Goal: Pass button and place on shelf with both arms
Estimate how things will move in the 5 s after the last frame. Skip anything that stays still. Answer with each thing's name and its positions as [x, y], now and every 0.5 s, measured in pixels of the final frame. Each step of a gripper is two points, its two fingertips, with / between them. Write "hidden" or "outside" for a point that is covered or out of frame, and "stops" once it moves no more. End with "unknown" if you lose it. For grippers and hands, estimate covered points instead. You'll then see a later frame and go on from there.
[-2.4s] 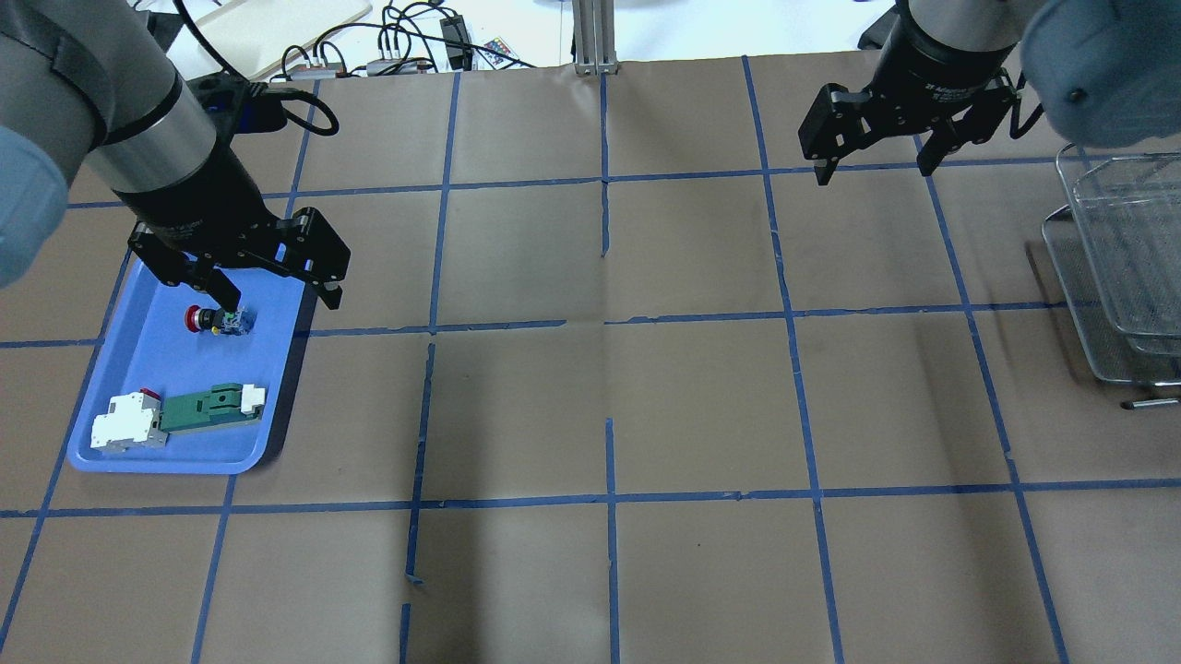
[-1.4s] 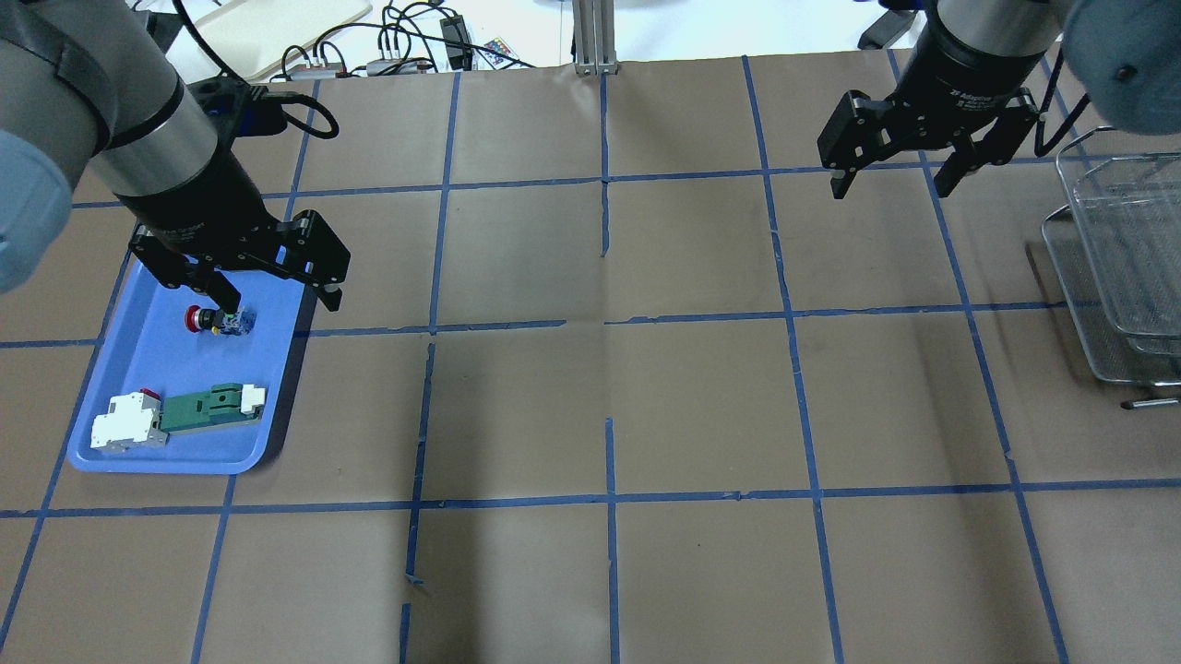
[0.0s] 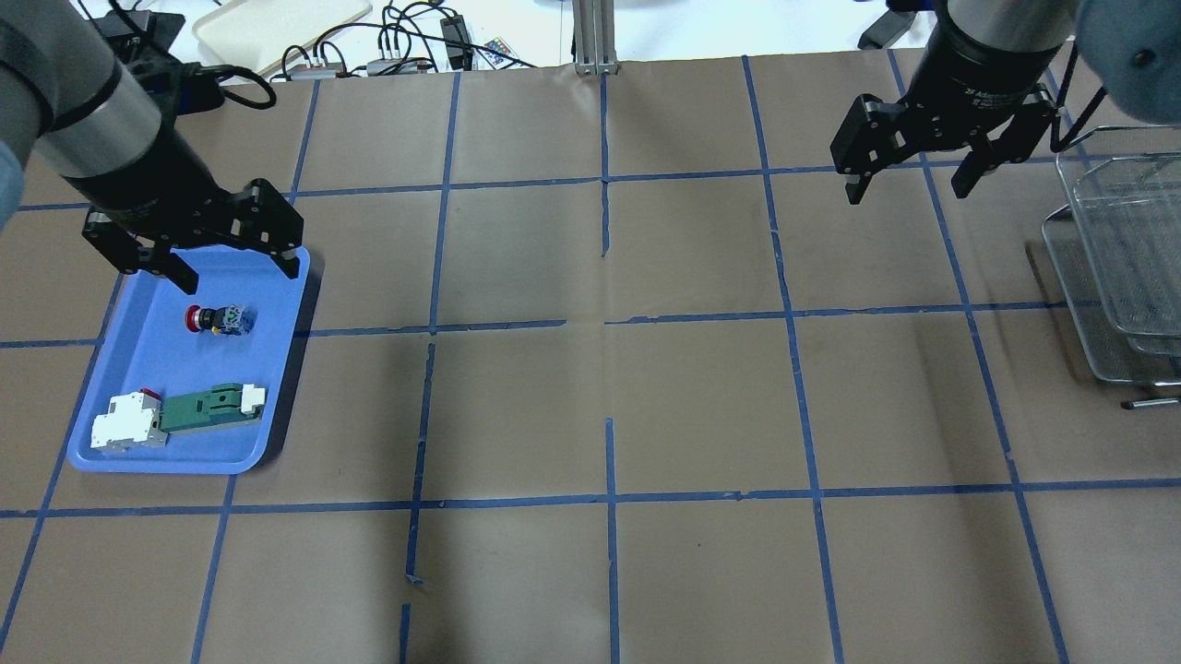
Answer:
robot's left gripper: [196, 287]/[289, 271] [75, 286]/[157, 242] [26, 326]/[84, 263] [65, 315]/[101, 250] [106, 312]/[132, 251] [148, 323]/[166, 265] [182, 325]/[194, 269] [191, 332]/[203, 277] [192, 333]/[204, 281] [197, 332]/[207, 287] [203, 326]/[209, 299]

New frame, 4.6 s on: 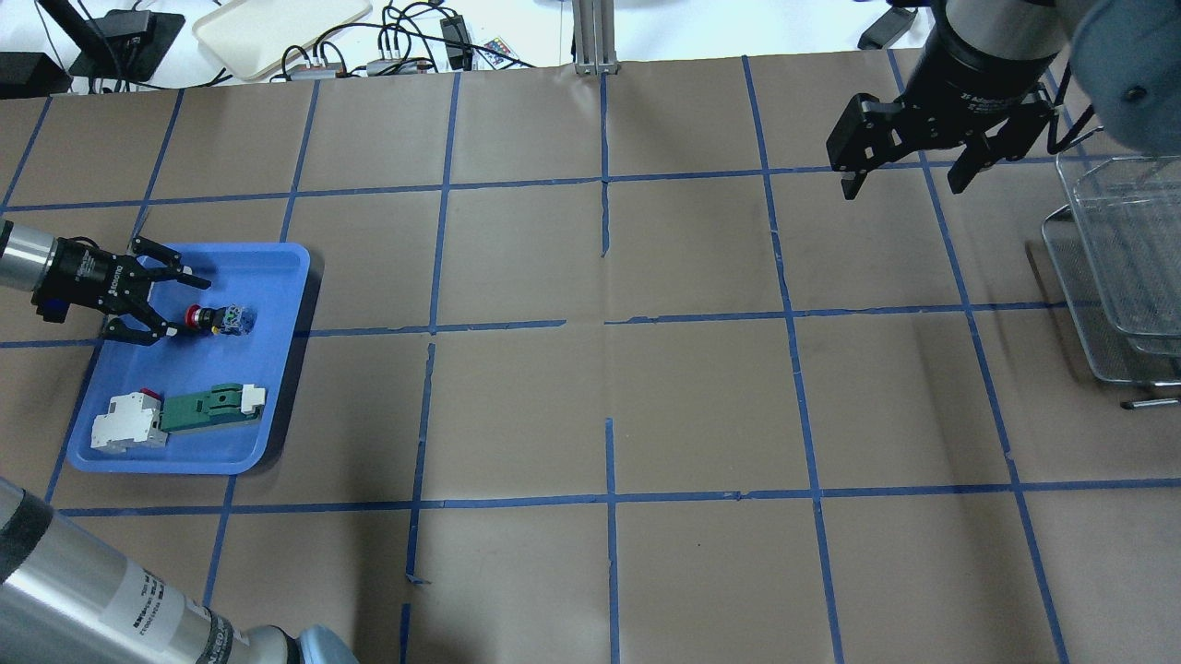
red push button: [218, 319] [219, 319] [216, 321] [211, 295] [303, 235] [419, 211] [519, 212] [618, 214] [661, 219] [679, 228] [686, 232]
robot's left gripper: [197, 331]/[207, 287] [203, 326]/[209, 301] [197, 329]/[204, 305] [194, 304]/[201, 279] [278, 240]/[283, 214] [423, 222]/[426, 195] [544, 216]/[543, 189] [614, 229]/[608, 203] [648, 236]/[639, 209] [664, 245]/[655, 219] [671, 250]/[661, 223]
robot's right gripper: [852, 190]/[950, 185] [852, 191]/[951, 185] [852, 191]/[951, 185] [852, 191]/[951, 185] [854, 194]/[952, 186] [852, 196]/[942, 171] [823, 217]/[887, 170] [845, 246]/[876, 177] [816, 256]/[823, 182] [760, 263]/[758, 191] [733, 257]/[731, 186]

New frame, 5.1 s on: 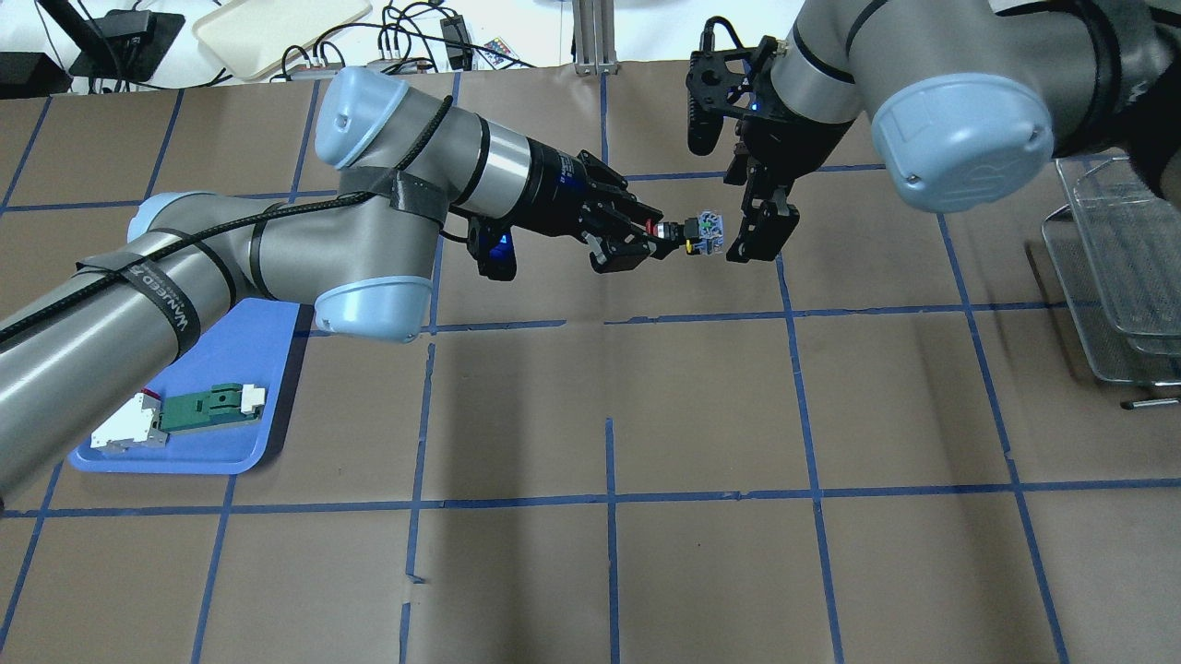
red push button: [687, 232] [694, 228] [694, 225] [696, 221] [694, 217] [694, 212] [705, 205] [784, 179] [1048, 175] [1158, 194] [1171, 221]
robot's left gripper: [673, 251]/[663, 224] [678, 243]/[668, 216] [679, 241]/[669, 214] [680, 239]/[669, 212] [680, 235]/[669, 207] [681, 232]/[666, 197] [674, 234]/[647, 168] [581, 190]/[557, 123] [427, 209]/[430, 135] [283, 250]/[336, 192] [205, 282]/[288, 236]
robot's right gripper: [731, 258]/[730, 187] [718, 268]/[716, 199] [706, 268]/[703, 200] [707, 247]/[706, 214] [707, 239]/[706, 207] [707, 237]/[706, 205] [710, 233]/[709, 201] [839, 188]/[839, 157] [1076, 175]/[1075, 145] outside outside

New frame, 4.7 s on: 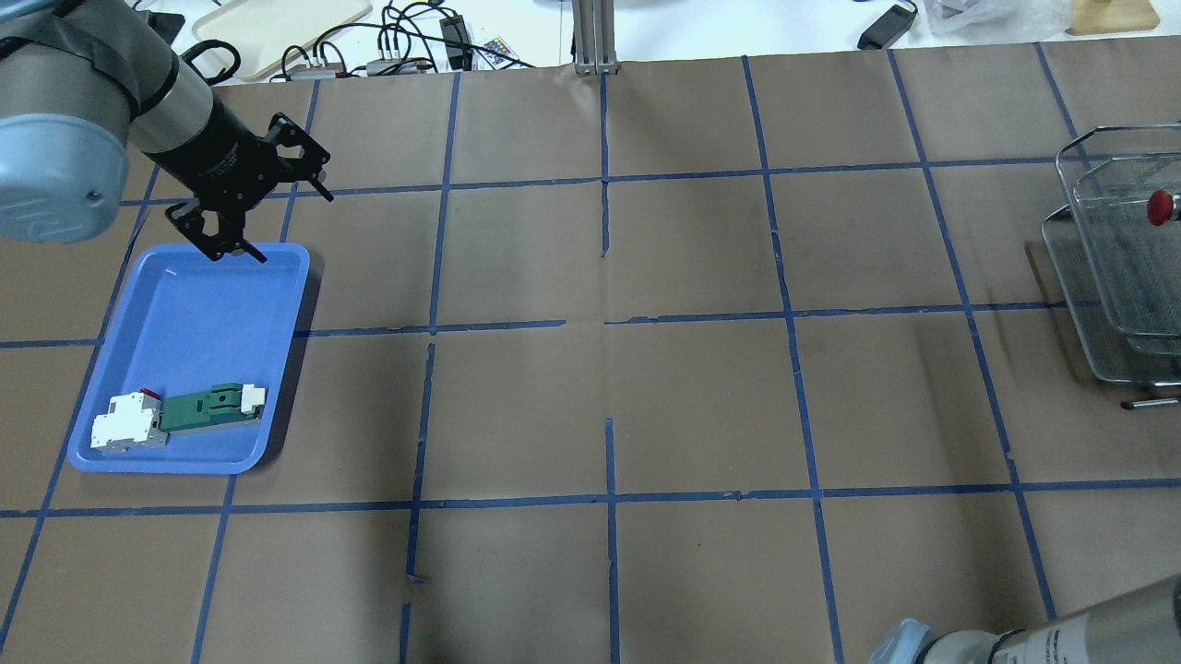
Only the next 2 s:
red push button: [1175, 207] [1167, 231] [1164, 240] stops
robot's left gripper: [240, 261]/[309, 211] [207, 297]/[294, 254] [216, 299]/[310, 280] [227, 296]/[321, 279] [244, 304]/[339, 304]
robot's right gripper: outside outside [993, 227]/[1010, 162] [803, 242]/[865, 194] [832, 208]/[918, 180]

